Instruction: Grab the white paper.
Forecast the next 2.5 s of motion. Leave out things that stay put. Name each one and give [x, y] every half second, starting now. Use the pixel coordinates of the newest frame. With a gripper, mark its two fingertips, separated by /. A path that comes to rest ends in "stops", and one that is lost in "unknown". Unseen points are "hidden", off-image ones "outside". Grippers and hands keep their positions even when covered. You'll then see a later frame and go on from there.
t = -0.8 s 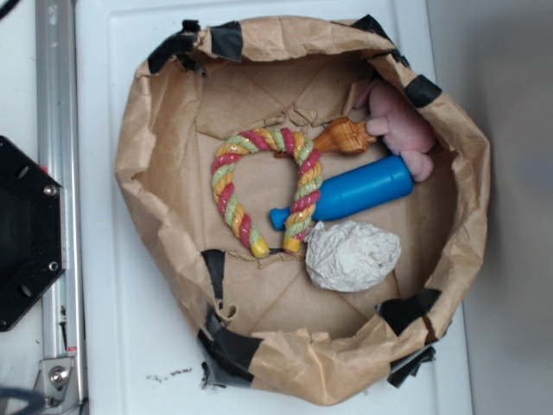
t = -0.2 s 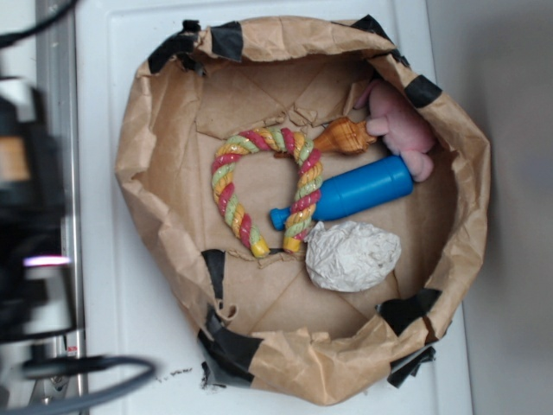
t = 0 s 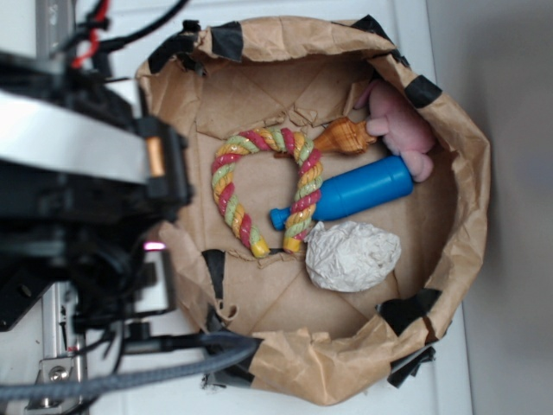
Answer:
crumpled white paper: [353, 256] hidden hidden hidden hidden [295, 194]
robot's right gripper: [138, 139]/[149, 258] [307, 132]/[303, 230] [385, 222]/[361, 300] [374, 258]/[345, 329] [326, 241]/[314, 290] [297, 178]/[306, 230]

